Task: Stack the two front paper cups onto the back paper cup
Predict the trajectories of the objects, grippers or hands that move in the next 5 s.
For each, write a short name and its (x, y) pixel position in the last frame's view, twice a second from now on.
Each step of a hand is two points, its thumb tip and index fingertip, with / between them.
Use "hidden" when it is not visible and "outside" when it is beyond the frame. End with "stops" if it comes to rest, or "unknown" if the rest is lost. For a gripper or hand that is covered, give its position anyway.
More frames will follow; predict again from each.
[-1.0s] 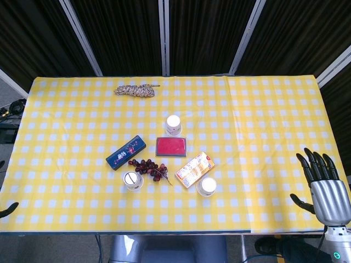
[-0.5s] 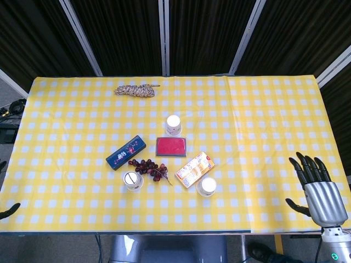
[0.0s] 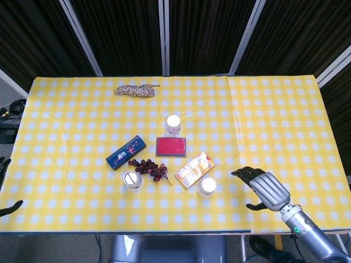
white paper cup: (207, 186) (207, 186) (207, 186) (206, 178) (207, 159) (191, 127) (177, 119) (175, 117) (173, 122) stops
left robot hand: (22, 202)/(10, 160) (21, 200)/(9, 159) (21, 199)/(8, 158) (20, 198)/(7, 157) (19, 197)/(6, 156) (18, 194)/(3, 153) (15, 193)/(1, 152) (12, 191)/(0, 151) (12, 191)/(0, 150) (24, 187)/(14, 147) (59, 178)/(59, 139)
right robot hand: (247, 205)/(232, 173) (228, 198)/(213, 173) (212, 195)/(198, 174) (209, 185)/(199, 169) (209, 167)/(200, 151) (191, 133)/(185, 116) (177, 124)/(173, 107) (174, 122)/(170, 106) (174, 128)/(169, 98) (210, 136)/(200, 100) (254, 165)/(245, 128)

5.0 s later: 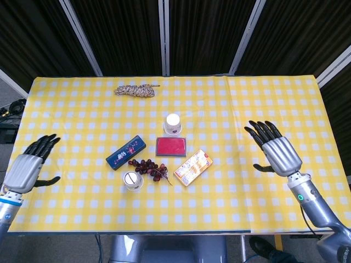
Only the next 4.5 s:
white paper cup with black line: (133, 181) (133, 181) (133, 181) (133, 181) (135, 174) (147, 138) (163, 114) (171, 116) (173, 123) (173, 123)
left robot hand: (59, 178)/(59, 139) (111, 182)/(132, 154) (124, 188)/(146, 167) (127, 188)/(140, 173) (129, 180)/(141, 163) (143, 145)/(149, 127) (162, 119)/(167, 101) (169, 121)/(174, 104) (169, 121)/(183, 85) (137, 124)/(142, 85)
right robot hand: (254, 165)/(245, 128) (269, 183)/(270, 144) (273, 180)/(276, 141) (274, 179)/(278, 140) (274, 179)/(278, 140) (277, 178)/(282, 138) (283, 175)/(290, 136) (286, 175)/(295, 135) stops

